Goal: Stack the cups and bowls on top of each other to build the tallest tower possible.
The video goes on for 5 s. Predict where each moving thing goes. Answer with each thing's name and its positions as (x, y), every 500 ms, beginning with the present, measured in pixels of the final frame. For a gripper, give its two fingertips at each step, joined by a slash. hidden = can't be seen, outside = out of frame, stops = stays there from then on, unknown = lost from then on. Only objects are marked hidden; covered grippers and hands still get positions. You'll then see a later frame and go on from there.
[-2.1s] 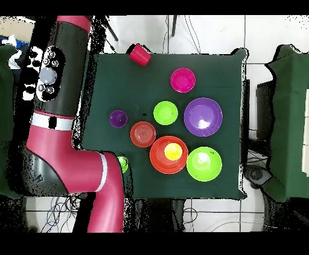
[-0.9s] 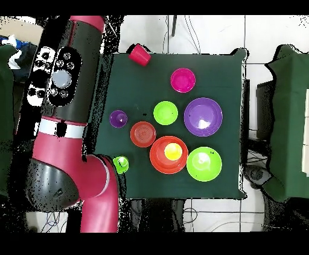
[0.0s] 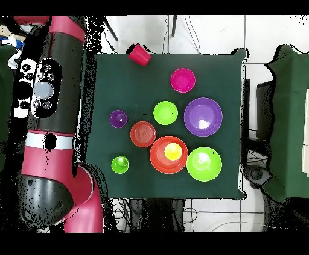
gripper: (68, 18)/(77, 28) (69, 23)/(78, 32) (74, 28)/(83, 37) (74, 35)/(83, 43) (74, 34)/(83, 43) (82, 37)/(90, 46) (85, 41)/(93, 49) (89, 45)/(97, 54) (89, 51)/(97, 60) (86, 57)/(95, 67) (89, 66)/(98, 76)

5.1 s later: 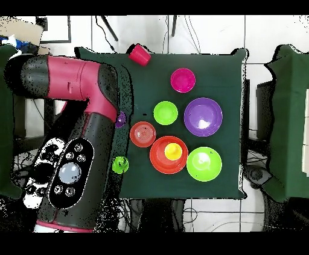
gripper: (90, 69)/(98, 79) (91, 81)/(99, 90) (89, 82)/(98, 92) (94, 78)/(103, 87) (105, 80)/(113, 89) (118, 79)/(126, 88) (128, 78)/(136, 87) (135, 75)/(144, 84) (144, 61)/(153, 70) (153, 54)/(162, 63) (155, 54)/(164, 63)

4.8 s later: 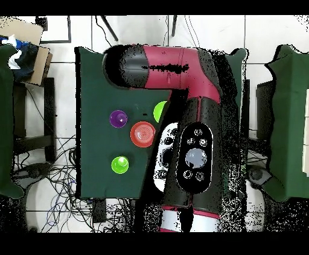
gripper: (155, 54)/(165, 63) (155, 54)/(164, 62) (161, 53)/(171, 62) (170, 54)/(180, 62) (174, 54)/(184, 61) (176, 50)/(186, 57) (186, 48)/(196, 55) (198, 48)/(208, 54) (197, 50)/(206, 56) (197, 49)/(206, 56) (200, 43)/(210, 50)

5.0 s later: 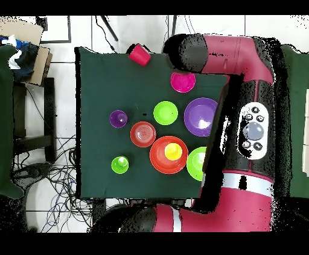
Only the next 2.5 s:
gripper: (200, 43)/(210, 50) (198, 39)/(208, 46) (186, 48)/(196, 55) (179, 51)/(190, 57) stops

